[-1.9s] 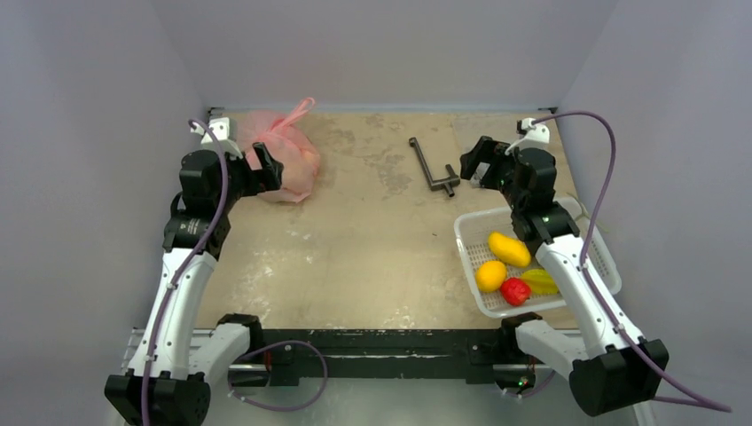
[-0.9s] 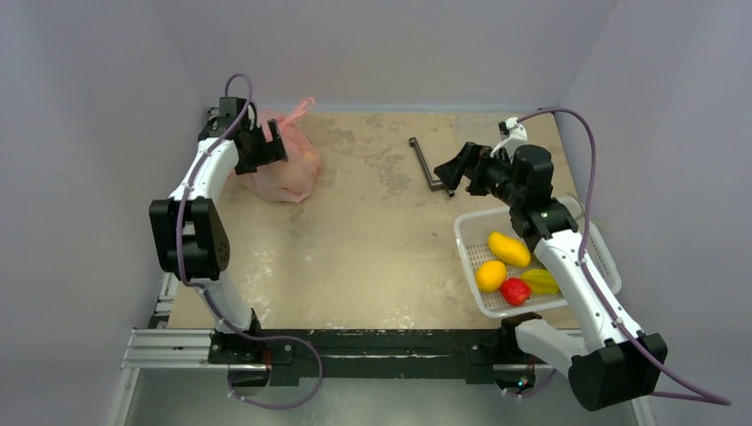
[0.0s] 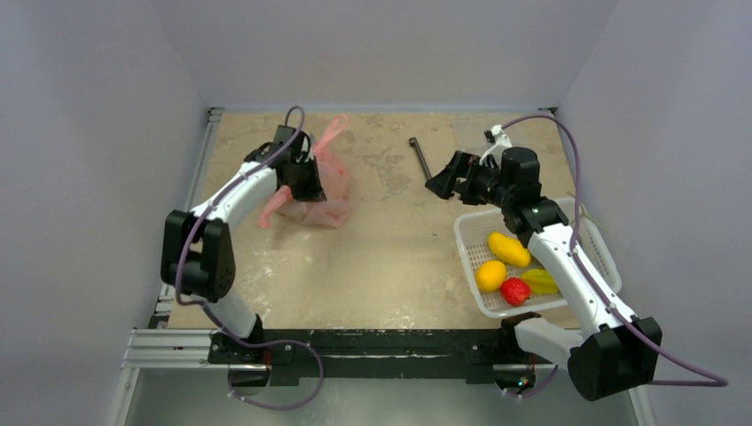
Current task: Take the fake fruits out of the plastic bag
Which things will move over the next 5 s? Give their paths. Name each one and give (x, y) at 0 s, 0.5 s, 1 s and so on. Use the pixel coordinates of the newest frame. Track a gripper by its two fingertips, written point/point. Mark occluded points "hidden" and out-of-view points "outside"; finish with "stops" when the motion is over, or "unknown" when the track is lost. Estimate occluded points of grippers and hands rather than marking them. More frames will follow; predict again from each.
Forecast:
pink plastic bag: (315, 187) (346, 236) (345, 242) (345, 242) (345, 242) (340, 240) (337, 241) (337, 244) (338, 246) (341, 247) (346, 250)
robot's left gripper: (325, 199)/(325, 199) (340, 259)/(355, 257) (313, 184)/(338, 185) (317, 207)/(337, 209) (332, 215)/(332, 215) (321, 206)/(321, 206) (309, 201)/(309, 201) (303, 199)/(303, 199) (308, 199)/(308, 199) (307, 199)/(307, 199) (298, 200)/(298, 200)
robot's right gripper: (427, 183)/(452, 187) (397, 216)/(423, 212) (369, 242)/(396, 234) (337, 256)/(367, 243) (328, 244)/(357, 232) (337, 239)/(338, 239) (347, 258)/(347, 258) (363, 276)/(363, 275) (322, 255)/(341, 240) (340, 246)/(341, 245) (370, 264)/(370, 264)

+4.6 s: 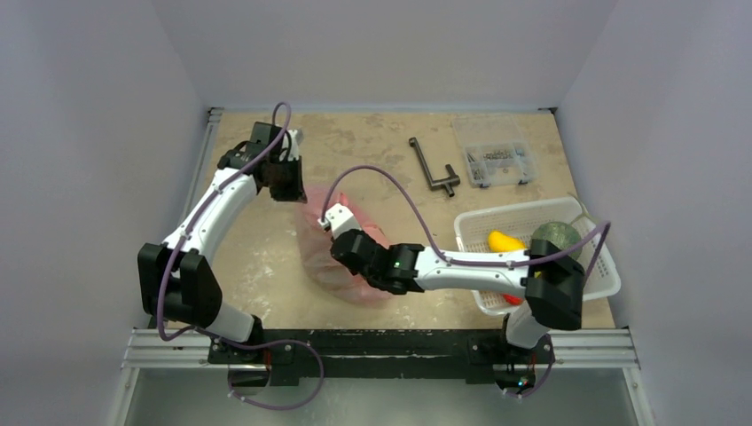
pink plastic bag: (342, 247) (347, 250) (348, 254) (348, 255) (348, 256) (347, 254) (339, 246) (341, 244) (343, 245) (342, 239) (336, 200)
robot's left gripper: (305, 200)/(305, 200) (297, 196)/(297, 196) (306, 188)/(332, 200) (333, 213)/(356, 232) (337, 216)/(355, 231) (331, 210)/(331, 210) (276, 185)/(276, 185) (286, 184)/(286, 184) (291, 185)/(291, 185) (285, 183)/(285, 183) (253, 178)/(253, 178)
robot's right gripper: (349, 248)/(349, 248) (371, 269)/(371, 269) (368, 264)/(368, 264) (368, 264)/(368, 264) (367, 264)/(367, 264) (366, 264)/(366, 264) (364, 260)/(364, 260) (372, 254)/(385, 250) (345, 198)/(374, 191) (343, 205)/(343, 205) (355, 138)/(355, 138)

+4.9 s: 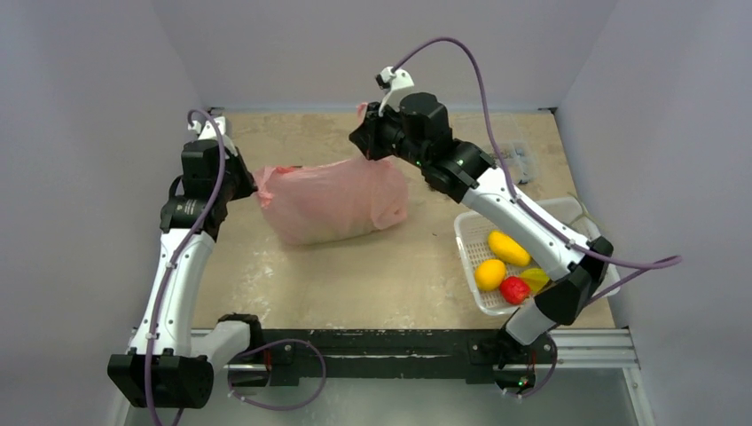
pink plastic bag: (335, 199) (342, 209) (342, 209) (344, 209) (341, 218) (334, 239) (333, 246) (313, 262) (309, 237) (343, 227) (358, 232)
orange fake fruit: hidden (348, 207) (348, 207) (348, 207) (332, 220) (329, 237) (327, 239) (317, 239) hidden hidden hidden
red fake fruit: hidden (329, 199) (329, 199) (329, 199) hidden hidden (304, 238) hidden hidden (345, 208) (341, 209)
robot's left gripper: (252, 178)/(252, 178) (269, 177)/(280, 175) (272, 187)/(306, 194) (269, 210)/(301, 219) (278, 234)/(278, 234) (281, 264)/(281, 264) (286, 244)/(286, 244) (289, 217)/(289, 217) (315, 162)/(315, 162) (322, 192)/(322, 192) (301, 230)/(301, 230)
robot's right gripper: (351, 135)/(351, 135) (385, 224)/(387, 224) (381, 232)/(399, 223) (380, 227)/(404, 216) (401, 232)/(401, 232) (400, 245)/(418, 237) (345, 200)/(356, 193) (315, 239)/(318, 236) (335, 256)/(347, 249) (360, 223)/(387, 212) (345, 227)/(352, 223)

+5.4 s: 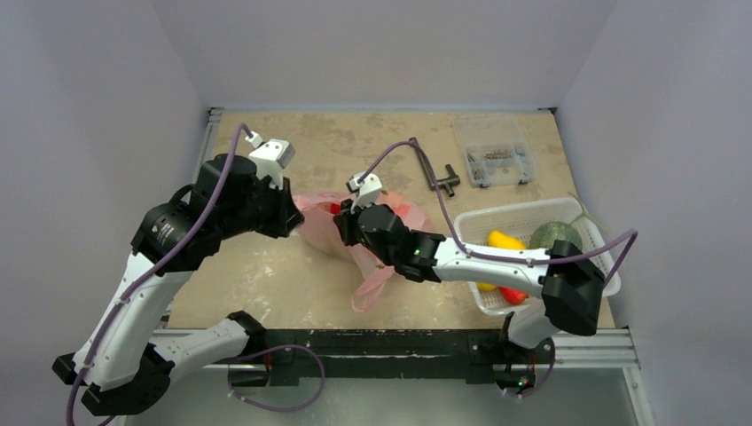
light green fake fruit: hidden hidden (335, 242) (333, 241) (339, 243) (342, 244) (339, 244) (343, 243) (348, 242) stops
robot's left gripper: (303, 218)/(303, 218) (306, 213)/(306, 213) (268, 221)/(294, 223) (303, 274)/(318, 282) (354, 262)/(364, 266) (319, 258)/(328, 258) (324, 266)/(334, 266) (321, 272)/(326, 271) (318, 277)/(322, 277) (323, 264)/(347, 267) (288, 218)/(323, 237)
robot's right gripper: (334, 217)/(335, 216) (332, 210)/(334, 209) (337, 273)/(339, 271) (336, 260)/(345, 256) (350, 258)/(356, 256) (376, 276)/(383, 273) (352, 262)/(382, 244) (380, 238)/(392, 232) (401, 200)/(405, 199) (365, 235)/(392, 217) (353, 236)/(366, 228)

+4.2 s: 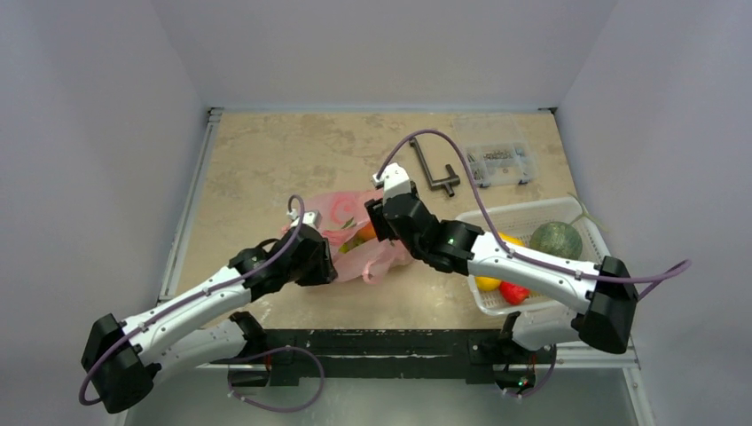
light green fake fruit: (350, 242) (351, 243) (351, 244) (351, 244) (349, 243) (337, 242) (335, 239) (335, 238) (335, 237) (335, 235) hidden
robot's left gripper: (325, 275)/(336, 274) (305, 247)/(334, 257) (318, 212)/(349, 232) (337, 218)/(359, 238) (338, 231)/(338, 231) (325, 206)/(325, 206) stops
robot's right gripper: (377, 215)/(397, 206) (357, 232)/(379, 217) (364, 249)/(375, 243) (365, 252)/(373, 247) (364, 263)/(370, 258) (343, 255)/(354, 250) (316, 249)/(337, 239) (318, 245)/(343, 234) (328, 236)/(334, 233) (330, 230)/(338, 227) (317, 225)/(332, 220)

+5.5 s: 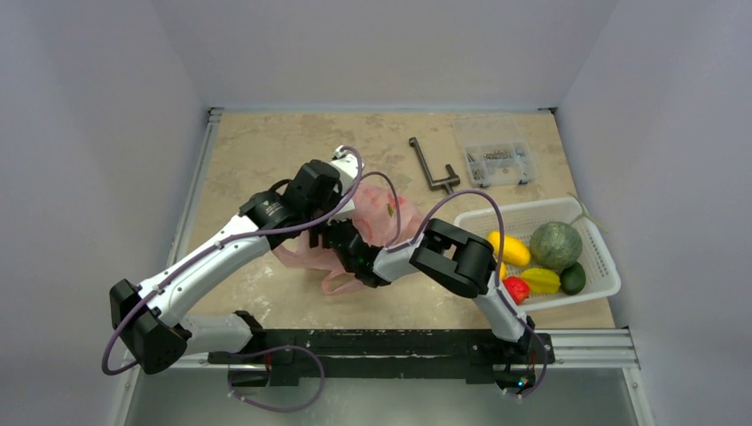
light green fake fruit: hidden hidden (337, 232) (343, 230) (366, 226) (457, 212) (480, 242) (480, 247) hidden (485, 244) (485, 244)
orange fake fruit: hidden hidden hidden (357, 217) hidden (354, 225) (352, 230) stops
red fake fruit: hidden hidden (348, 205) hidden hidden hidden (333, 218) stops
robot's right gripper: (310, 223)/(333, 216) (311, 222)/(330, 215) (318, 219)/(336, 210) (333, 238)/(349, 227) (359, 237)/(375, 229) (453, 209)/(475, 217) (476, 229)/(496, 240) (465, 234)/(491, 249) (431, 222)/(462, 227) (333, 265)/(343, 259) (332, 247)/(339, 248)

